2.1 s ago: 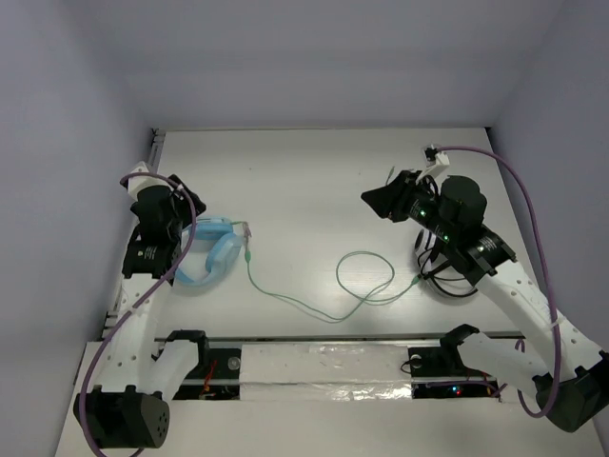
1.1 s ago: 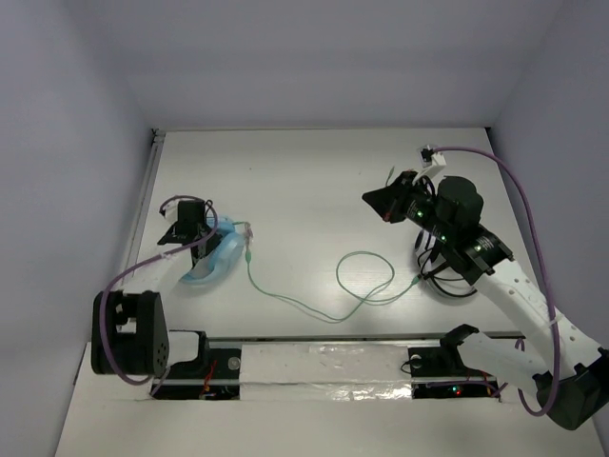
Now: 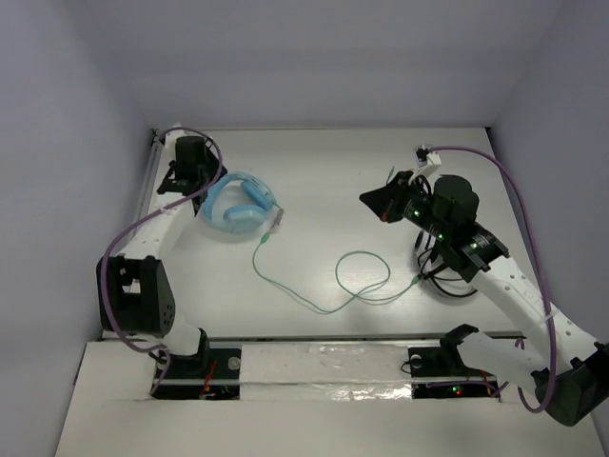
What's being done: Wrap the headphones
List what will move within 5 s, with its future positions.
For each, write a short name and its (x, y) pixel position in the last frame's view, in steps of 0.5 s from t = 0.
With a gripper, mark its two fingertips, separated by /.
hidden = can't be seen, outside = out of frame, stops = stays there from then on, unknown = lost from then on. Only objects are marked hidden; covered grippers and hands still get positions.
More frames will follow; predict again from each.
light blue headphones with green cable: (241, 203) (241, 203) (243, 192) (247, 193) (260, 179) (285, 144) (291, 118) (287, 94) (275, 77) (268, 110) (274, 156)
robot's left gripper: (206, 178)/(219, 168) (198, 204)/(218, 199) (208, 206)/(212, 205) (205, 213)/(216, 209) (217, 195)/(222, 194) (241, 131)/(245, 130) (250, 119)/(254, 118) (248, 98)/(252, 97) (239, 85)/(243, 83) (230, 133)/(233, 130) (236, 171)/(240, 169)
robot's right gripper: (360, 195)/(360, 195) (354, 197)/(360, 196) (351, 199)/(356, 198) (349, 199)/(355, 198) (344, 202)/(344, 202) (326, 217)/(343, 207) (319, 226)/(334, 220) (316, 229)/(324, 226) (321, 243)/(325, 242) (327, 227)/(327, 227) (306, 254)/(306, 254)

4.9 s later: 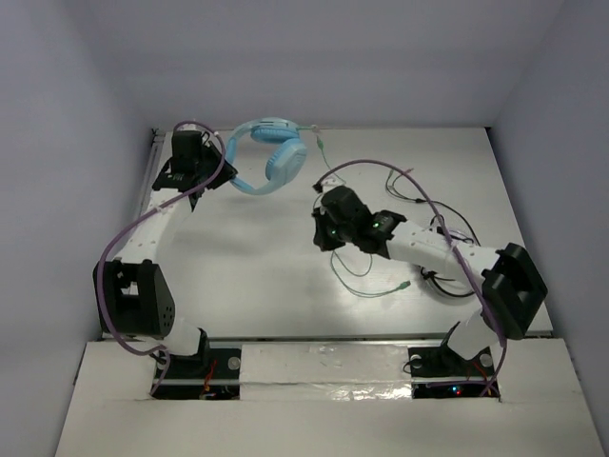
light blue headphones with green cable: (269, 155) (305, 163) (313, 192) (326, 201) (329, 215) (327, 231) (326, 248) (334, 260) (336, 263) stops
robot's left gripper: (232, 173)/(236, 171) (263, 174)/(267, 173) (274, 199)/(278, 199) (296, 197)/(300, 198) (308, 207)/(311, 207) (307, 230)/(311, 231) (296, 225)/(300, 227) (305, 235)/(308, 238) (311, 238)/(314, 241) (316, 235)/(319, 238) (324, 238)/(326, 240)
robot's right gripper: (315, 241)/(315, 241) (295, 254)/(295, 254) (302, 237)/(302, 237) (284, 240)/(284, 240) (296, 261)/(296, 261) (298, 234)/(298, 234) (338, 260)/(338, 260) (349, 241)/(349, 241) (317, 240)/(319, 238) (339, 210)/(356, 205) (353, 193)/(360, 192)

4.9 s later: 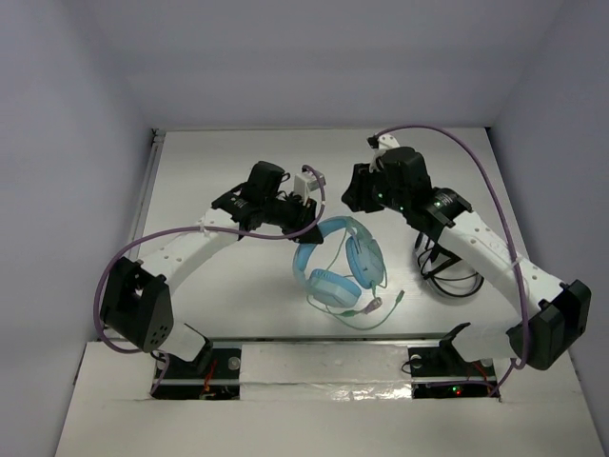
light blue headphones with green cable: (340, 263) (343, 262) (334, 240) (327, 221) (330, 222) (327, 233) (323, 228) (319, 213) (315, 199) (311, 188) (311, 198)
robot's left gripper: (321, 238)/(324, 240) (330, 242)/(332, 243) (313, 214)/(316, 215) (290, 205)/(294, 206) (298, 202)/(301, 204) (296, 211)/(300, 213) (292, 215)/(295, 217) (282, 198)/(285, 199) (278, 186)/(282, 187) (265, 173)/(270, 174) (269, 185)/(273, 185)
robot's right gripper: (344, 196)/(354, 194) (374, 179)/(390, 180) (376, 200)/(388, 199) (342, 223)/(353, 222) (322, 220)/(331, 215) (319, 205)/(319, 205) (339, 184)/(339, 184) (342, 203)/(342, 203) (337, 211)/(337, 211) (302, 231)/(310, 228) (288, 242)/(299, 241)

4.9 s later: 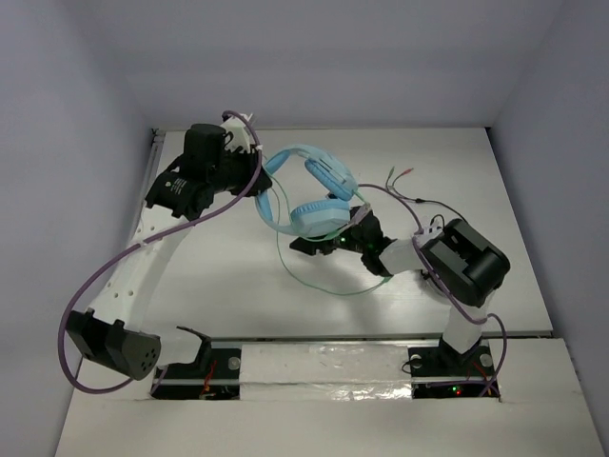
light blue headphones with green cable: (308, 193) (320, 216) (313, 235) (309, 246) (311, 211) (310, 176) (309, 168) (310, 158) (307, 151) (298, 163) (308, 218)
robot's left gripper: (267, 181)/(271, 182) (282, 198)/(287, 199) (278, 212)/(282, 214) (269, 230)/(274, 231) (272, 204)/(276, 205) (260, 161)/(265, 162) (261, 160)/(267, 161) (259, 143)/(264, 143) (259, 143)/(264, 143) (248, 162)/(253, 161) (266, 217)/(271, 217)
robot's right gripper: (290, 245)/(300, 243) (275, 220)/(287, 219) (294, 208)/(294, 208) (365, 141)/(365, 141) (344, 183)/(344, 183) (309, 223)/(310, 223) (307, 247)/(314, 246) (319, 261)/(326, 260) (318, 284)/(321, 283) (300, 304)/(300, 304) (311, 269)/(311, 269)

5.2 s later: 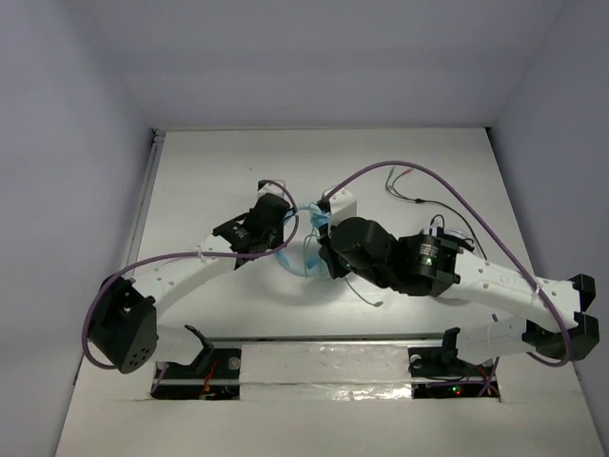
light blue headphones with green cable: (312, 244) (327, 263) (332, 269) (335, 267) (337, 254) (345, 231) (346, 226) (347, 234) (349, 244) (350, 248) (343, 251)
robot's left gripper: (273, 234)/(278, 234) (287, 248)/(291, 249) (295, 249)/(299, 251) (299, 241)/(304, 243) (299, 227)/(304, 230) (304, 200)/(309, 202) (302, 190)/(307, 192) (305, 201)/(310, 203) (315, 212)/(319, 214) (318, 216)/(322, 218) (312, 220)/(316, 222)
robot's right gripper: (322, 248)/(322, 248) (348, 213)/(348, 213) (355, 202)/(355, 202) (356, 208)/(357, 208) (340, 204)/(346, 203) (341, 205)/(349, 201) (331, 210)/(339, 205) (316, 230)/(324, 224) (299, 222)/(301, 212) (281, 225)/(280, 218) (299, 185)/(299, 185)

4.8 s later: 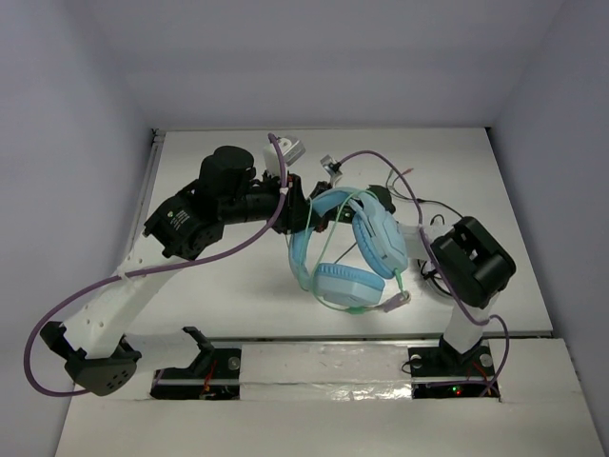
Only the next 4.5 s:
light blue headphones with green cable: (350, 248) (336, 253) (326, 237) (321, 220) (323, 211) (323, 219) (320, 223) (319, 223) (315, 224) (313, 225)
robot's left gripper: (318, 216)/(322, 219) (300, 220)/(304, 223) (286, 224)/(290, 226) (275, 196)/(280, 197) (276, 203)/(280, 202) (280, 225)/(284, 224) (279, 225)/(283, 224) (277, 227)/(281, 226) (264, 218)/(289, 211) (235, 199)/(267, 190)
robot's right gripper: (281, 217)/(281, 217) (344, 146)/(344, 146) (371, 135)/(371, 135) (338, 205)/(338, 205) (327, 238)/(327, 238) (329, 265)/(329, 265) (333, 276)/(335, 284) (335, 255)/(336, 258) (370, 220)/(370, 220) (436, 212)/(457, 203)

